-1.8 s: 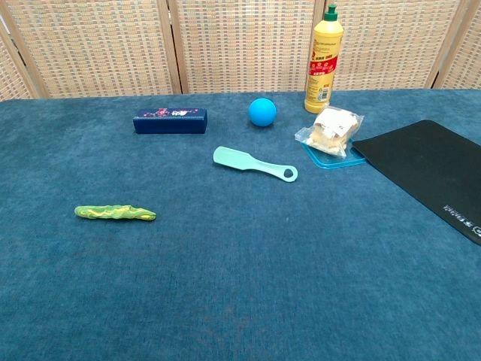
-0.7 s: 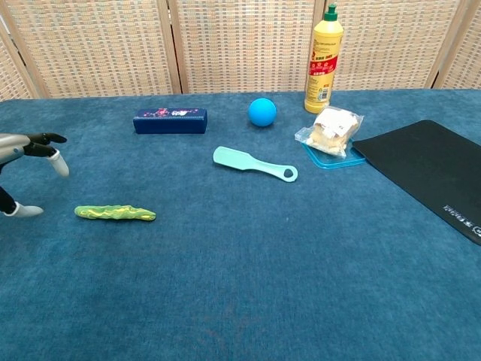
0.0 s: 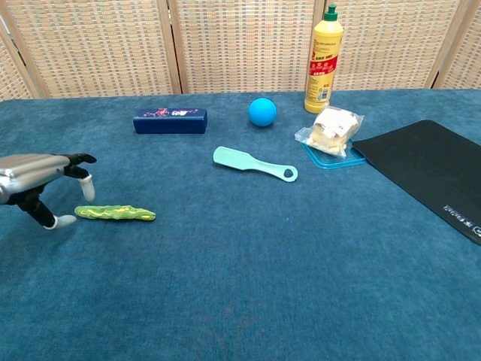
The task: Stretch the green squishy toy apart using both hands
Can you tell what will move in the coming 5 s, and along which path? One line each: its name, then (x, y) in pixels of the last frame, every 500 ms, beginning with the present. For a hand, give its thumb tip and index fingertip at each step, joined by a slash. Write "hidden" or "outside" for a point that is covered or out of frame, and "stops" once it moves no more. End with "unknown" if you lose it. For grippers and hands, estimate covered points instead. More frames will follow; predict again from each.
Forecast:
green squishy toy: (115, 213) (115, 213) (112, 216) (108, 207) (109, 192) (158, 150) (236, 121) (289, 121) (316, 118) (320, 117) (323, 116)
left hand: (74, 219)/(90, 199) (91, 222)/(101, 206) (90, 223)/(96, 211) (88, 213)/(90, 203) (90, 199)/(90, 190) (142, 170)/(138, 160) (221, 151)/(214, 140) (268, 150)/(261, 139) (293, 148)/(285, 137) (297, 146)/(287, 136) (298, 144)/(289, 134)
right hand: outside outside outside outside outside outside (444, 115)/(402, 70) (374, 120)/(342, 80) (348, 124)/(325, 90) (338, 121)/(323, 97) (335, 116)/(327, 102)

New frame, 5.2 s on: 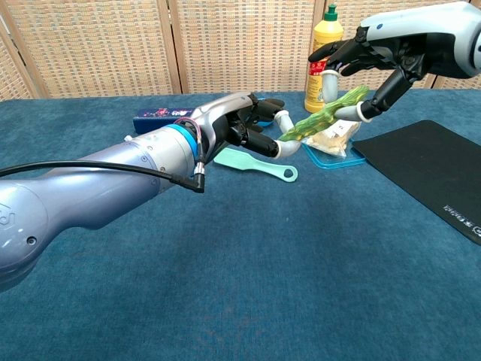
green squishy toy: (324, 115) (325, 114) (304, 101) (281, 83) (259, 72) (259, 71) (274, 85) (278, 104) (278, 102) hidden hidden
left hand: (298, 144)/(290, 134) (297, 143)/(289, 134) (253, 129)/(246, 121) (173, 117)/(166, 107) (87, 98)/(80, 89) outside outside outside outside outside outside
right hand: (336, 114)/(331, 105) (341, 109)/(339, 101) (365, 77)/(366, 71) (404, 58)/(405, 53) (443, 49)/(445, 43) outside outside outside outside outside outside

